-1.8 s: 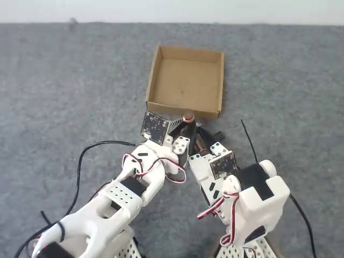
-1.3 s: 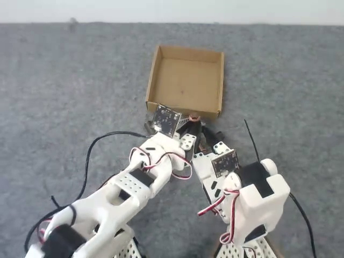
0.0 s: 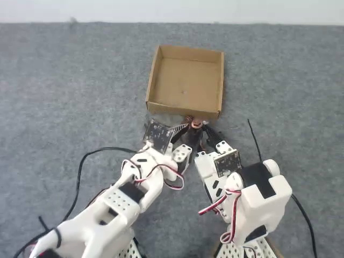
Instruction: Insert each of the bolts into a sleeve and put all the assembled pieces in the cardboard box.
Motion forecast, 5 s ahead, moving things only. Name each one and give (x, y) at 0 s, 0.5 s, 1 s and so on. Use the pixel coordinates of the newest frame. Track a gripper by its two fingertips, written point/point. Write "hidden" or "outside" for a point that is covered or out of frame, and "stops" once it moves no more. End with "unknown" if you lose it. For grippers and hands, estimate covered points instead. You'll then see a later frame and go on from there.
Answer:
copper bolt: (196, 130) (202, 129) (207, 128) (215, 123) (220, 118) (221, 108) hidden hidden hidden hidden hidden
black sleeve: (198, 130) (202, 128) (207, 127) (215, 122) (220, 116) (221, 106) hidden hidden hidden hidden hidden
left gripper: (190, 125)/(199, 129) (172, 115)/(179, 117) (153, 105)/(159, 106) (123, 121)/(129, 121) (104, 131)/(111, 131) stops
right gripper: (193, 130)/(204, 126) (198, 128)/(210, 124) (203, 126)/(215, 122) (210, 121)/(223, 117) (214, 115)/(228, 111) (214, 103)/(228, 99) (213, 89)/(225, 86) (206, 75)/(218, 72) (204, 81)/(216, 78) (202, 84)/(215, 81) (203, 85)/(217, 82)

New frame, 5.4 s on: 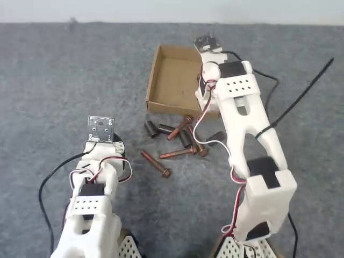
copper bolt: (205, 89) (196, 92) (190, 94) stops
right gripper: (204, 91)/(219, 87) (212, 116)/(224, 107) (216, 135)/(226, 123) (216, 144)/(222, 129) (215, 146)/(218, 131) (213, 144)/(216, 129) (215, 144)/(217, 129) (216, 144)/(217, 131) (215, 143)/(215, 132) (219, 132)/(223, 124) (243, 120)/(252, 116)

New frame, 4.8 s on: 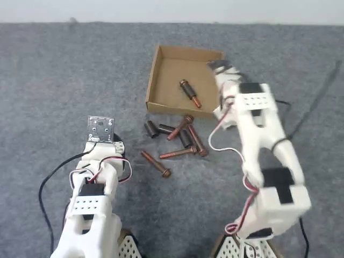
left gripper: (104, 131)/(111, 131) (104, 131)/(111, 131) (106, 132)/(112, 132) (118, 131)/(125, 132) (151, 120)/(158, 123) (172, 118)/(180, 123) (176, 120)/(187, 127) (175, 121)/(187, 128) (174, 122)/(186, 129) stops
right gripper: (226, 116)/(234, 110) (262, 129)/(272, 128) (278, 145)/(289, 147) (282, 147)/(292, 150) stops

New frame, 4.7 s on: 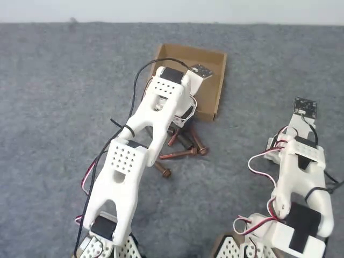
copper bolt: (177, 132) (177, 132) (177, 132) (176, 132) (176, 132) (175, 131) (174, 132) (169, 137) (155, 130) hidden (80, 156)
left gripper: (173, 123)/(185, 129) (172, 122)/(185, 128) (171, 121)/(184, 127) (170, 120)/(183, 126) (169, 119)/(182, 124) (171, 123)/(181, 127) (174, 124)/(181, 128) (171, 127)/(178, 130) (155, 120)/(162, 123) (106, 125)/(114, 125) (74, 148)/(81, 147)
right gripper: (282, 146)/(292, 149) (282, 146)/(292, 149) (282, 146)/(292, 149) (282, 146)/(292, 149) (282, 146)/(292, 149) (282, 146)/(292, 149) (282, 146)/(292, 149) (282, 146)/(292, 149) (282, 146)/(292, 149) (282, 146)/(292, 149) (277, 140)/(288, 142)

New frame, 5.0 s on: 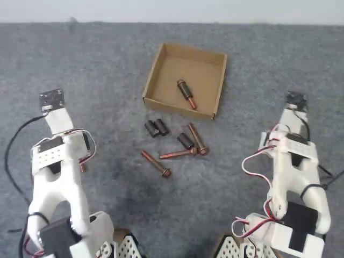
black sleeve: hidden hidden hidden (225, 47) (205, 72) (194, 98) (198, 125) (196, 128) (192, 130) (189, 131) (189, 131)
copper bolt: (80, 156) (81, 156) (82, 156) (83, 156) (85, 157) (85, 157) (85, 157) (89, 156) (96, 131) (107, 104) (132, 97)
left gripper: (74, 148)/(81, 147) (75, 148)/(83, 147) (77, 148)/(84, 146) (78, 148)/(86, 147) (80, 149)/(88, 147) (81, 149)/(89, 148) (81, 149)/(89, 148) (85, 147)/(92, 146) (92, 123)/(100, 123) (103, 98)/(111, 97) (127, 90)/(135, 91)
right gripper: (277, 140)/(288, 142) (258, 100)/(269, 101) (238, 60)/(250, 61) (219, 46)/(231, 46) (198, 72)/(211, 70) (188, 98)/(201, 96) (192, 125)/(205, 122) (190, 128)/(202, 125) (186, 130)/(199, 127) (183, 132)/(196, 128) (183, 132)/(196, 128)

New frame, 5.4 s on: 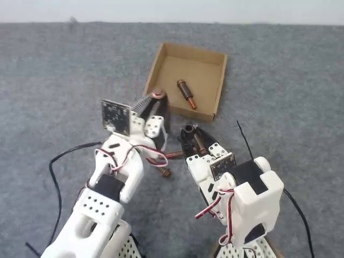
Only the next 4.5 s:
copper bolt: (158, 101) (177, 103) (182, 102) (184, 103) (185, 106) (186, 108) (186, 111) (188, 117) (191, 122) (190, 123)
left gripper: (153, 95)/(162, 97) (173, 97)/(182, 100) (178, 95)/(187, 98) (179, 97)/(188, 99) (180, 99)/(189, 102) (181, 102)/(190, 105) (182, 106)/(190, 109) (184, 111)/(193, 114) (187, 117)/(195, 119) (186, 118)/(194, 120)

